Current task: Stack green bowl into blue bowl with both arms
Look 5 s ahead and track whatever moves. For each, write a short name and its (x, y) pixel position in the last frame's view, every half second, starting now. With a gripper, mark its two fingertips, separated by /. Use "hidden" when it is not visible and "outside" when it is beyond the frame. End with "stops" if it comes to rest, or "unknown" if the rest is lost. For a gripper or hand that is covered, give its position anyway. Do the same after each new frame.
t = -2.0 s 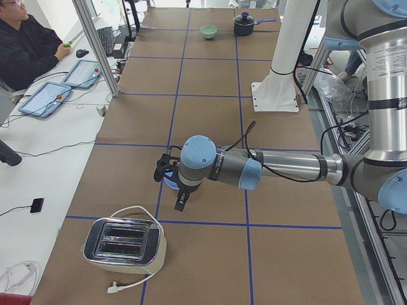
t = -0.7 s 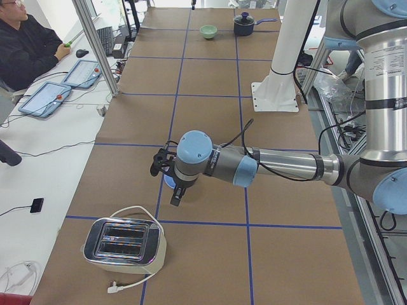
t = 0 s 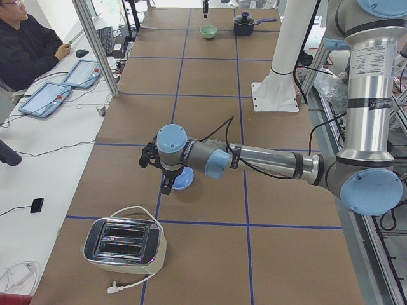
blue bowl: (179, 178) (179, 178) (179, 178) (179, 178) (179, 178) (179, 178) (179, 178) (179, 175) (176, 163) (173, 150) (177, 128)
robot's left gripper: (168, 190)/(177, 170) (168, 192)/(177, 173) (169, 194)/(177, 177) (167, 191)/(176, 175) (165, 191)/(174, 175) (165, 192)/(173, 177) (166, 191)/(172, 179) (168, 189)/(171, 182) (169, 185)/(169, 184) (165, 161)/(165, 160) (168, 126)/(168, 126)

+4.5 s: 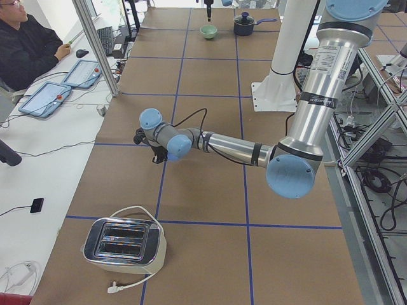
blue bowl: (173, 150) (177, 128) (182, 106) (187, 92) (192, 89) (196, 89) (199, 90) stops
robot's left gripper: (165, 161)/(165, 160) (168, 126)/(168, 125) (178, 107)/(178, 106) (187, 100)/(187, 99) (192, 97)/(192, 97) (196, 98)/(196, 97) (200, 98)/(200, 98) (200, 98)/(200, 98) (200, 101)/(200, 94) (199, 100)/(200, 88) (194, 103)/(196, 91)
robot's right gripper: (208, 22)/(208, 17) (211, 22)/(210, 17) (209, 24)/(209, 18) (207, 25)/(207, 20) (207, 27)/(208, 22) (208, 28)/(208, 23) (208, 28)/(208, 24) (207, 29)/(207, 24) (207, 29)/(207, 24) (207, 29)/(207, 26) (206, 29)/(206, 29)

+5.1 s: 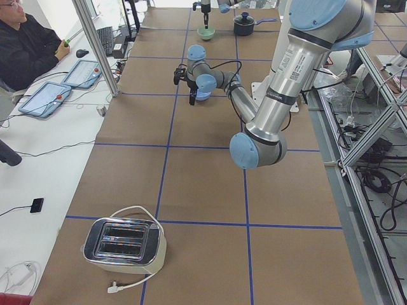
green bowl: (206, 33) (200, 33) (194, 33) (191, 39) (193, 51) (197, 59) (202, 66) (203, 73) (201, 78) (199, 81) (200, 83)
robot's left gripper: (192, 105)/(195, 93) (180, 128)/(186, 115) (172, 149)/(180, 135) (161, 171)/(172, 155) (151, 189)/(162, 172) (149, 195)/(160, 177) (146, 200)/(158, 181) (143, 201)/(155, 182) stops
robot's right gripper: (205, 29)/(206, 29) (200, 29)/(200, 29) (193, 27)/(193, 27) (192, 36)/(192, 35) (195, 48)/(195, 48) (201, 58)/(201, 58) (205, 63)/(205, 63) (205, 69)/(205, 69) (202, 74)/(202, 73) (201, 77)/(201, 77) (201, 82)/(202, 82)

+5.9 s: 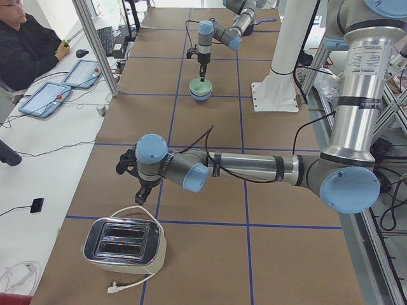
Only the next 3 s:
robot's right gripper: (202, 83)/(202, 82) (202, 83)/(203, 83) (201, 83)/(202, 79) (185, 69)/(188, 63) (174, 44)/(175, 39) (174, 27)/(174, 22) (181, 16)/(180, 11)

